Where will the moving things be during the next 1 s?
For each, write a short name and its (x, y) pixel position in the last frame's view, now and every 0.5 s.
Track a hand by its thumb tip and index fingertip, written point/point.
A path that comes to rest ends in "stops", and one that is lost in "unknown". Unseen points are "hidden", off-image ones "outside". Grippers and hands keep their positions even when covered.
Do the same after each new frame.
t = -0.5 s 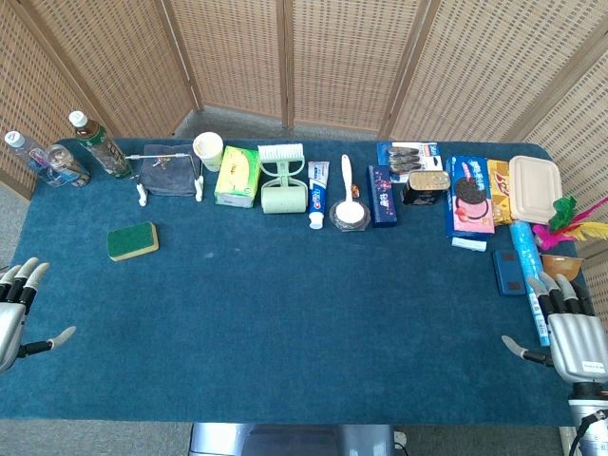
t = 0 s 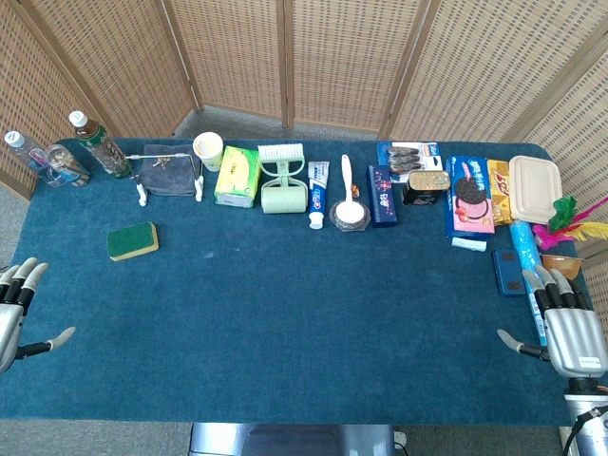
right robot hand: (498, 331)/(523, 271) (466, 304)/(473, 251) (442, 291)/(424, 252)

